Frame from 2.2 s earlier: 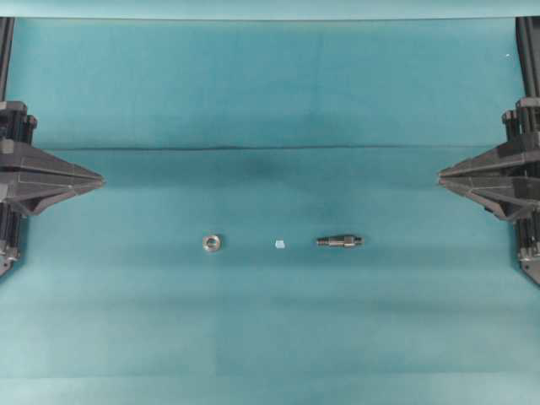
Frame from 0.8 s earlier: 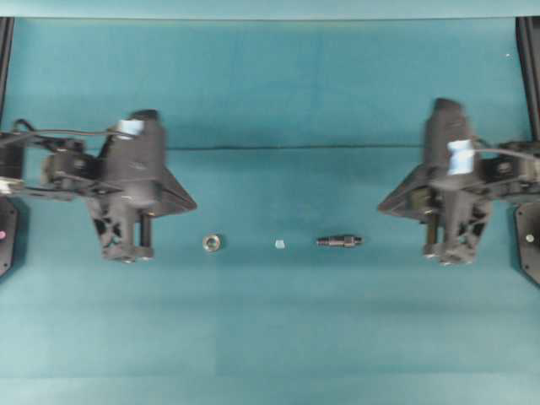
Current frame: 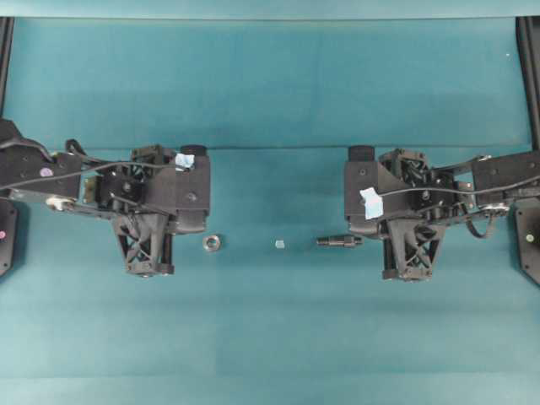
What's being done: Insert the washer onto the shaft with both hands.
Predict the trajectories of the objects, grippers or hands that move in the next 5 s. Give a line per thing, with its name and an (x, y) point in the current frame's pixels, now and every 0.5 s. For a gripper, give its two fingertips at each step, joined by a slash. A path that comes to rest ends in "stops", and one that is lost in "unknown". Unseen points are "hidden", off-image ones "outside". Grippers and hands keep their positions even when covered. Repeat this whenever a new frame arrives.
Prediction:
silver metal washer: (212, 243) (212, 243) (212, 243) (212, 243) hidden (212, 243) (212, 243) (212, 242) (212, 242) (212, 242) (221, 231)
robot's left gripper: (204, 225)/(204, 228) (209, 207)/(207, 256) (222, 217)/(221, 264) (226, 223)/(224, 270) (217, 225)/(216, 271) (221, 219)/(220, 265) (220, 221)/(220, 266) (220, 221)/(220, 265) (220, 230)/(220, 257) (220, 234)/(220, 253) (223, 233)/(223, 252)
robot's right gripper: (359, 230)/(359, 230) (355, 257)/(354, 211) (354, 263)/(351, 211) (348, 266)/(346, 216) (347, 267)/(344, 217) (350, 266)/(348, 217) (349, 261)/(347, 216) (348, 260)/(347, 217) (348, 246)/(348, 234) (348, 242)/(348, 237) (346, 240)/(346, 235)

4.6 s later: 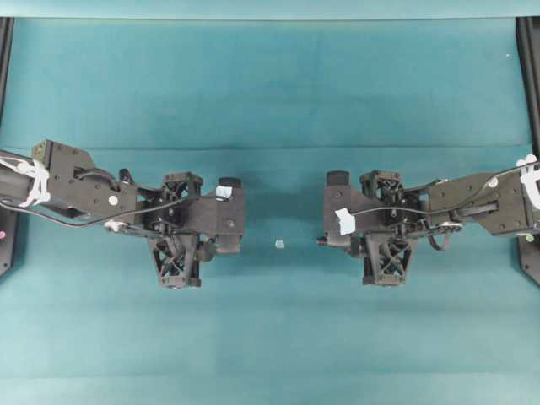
silver metal washer: (212, 242) (225, 227) (238, 211) (251, 196) (266, 184) (274, 186) (283, 187) (288, 189) (297, 190) (303, 192) (305, 192)
dark threaded metal shaft: (338, 241) (330, 231) (322, 220) (314, 209) (312, 198) (312, 198) stops
robot's left gripper: (220, 234)/(220, 253) (226, 230)/(226, 250) (241, 201)/(241, 222) (255, 182)/(256, 205) (268, 169)/(269, 194) (283, 172)/(284, 196) (288, 174)/(289, 198) (291, 175)/(293, 199) (299, 178)/(301, 201) (304, 178)/(305, 202) (305, 179)/(307, 203)
robot's right gripper: (348, 242)/(348, 237) (340, 237)/(340, 231) (325, 227)/(325, 222) (323, 214)/(323, 208) (321, 204)/(321, 198) (321, 204)/(321, 198) (320, 203)/(320, 197) stops

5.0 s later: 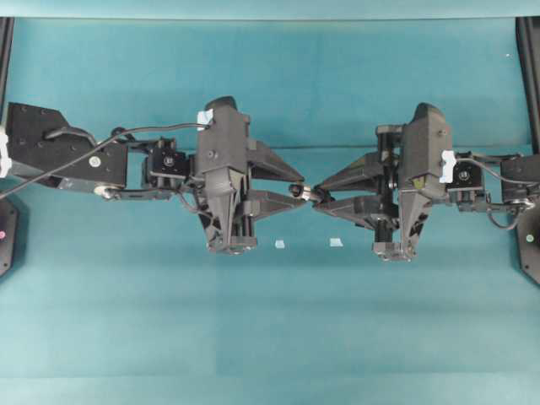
silver metal washer: (305, 192) (307, 192) (305, 193) (299, 195) (294, 198) (295, 197) (298, 196) (300, 195) (300, 194) (311, 192) (322, 192)
robot's left gripper: (305, 179)/(307, 203) (306, 184)/(307, 208) (305, 185)/(305, 209) (304, 188)/(304, 211) (296, 192)/(295, 215) (305, 188)/(304, 211) (306, 187)/(305, 210) (307, 173)/(304, 225) (305, 172)/(302, 226) (290, 168)/(287, 223) (274, 166)/(270, 219)
robot's right gripper: (319, 200)/(320, 194) (319, 198)/(319, 192) (319, 197)/(320, 191) (314, 201)/(314, 195) (310, 200)/(310, 195) (309, 200)/(309, 194) (308, 200)/(309, 194) (308, 199)/(308, 193) (308, 199)/(308, 193) (319, 196)/(320, 190) (333, 196)/(333, 190)

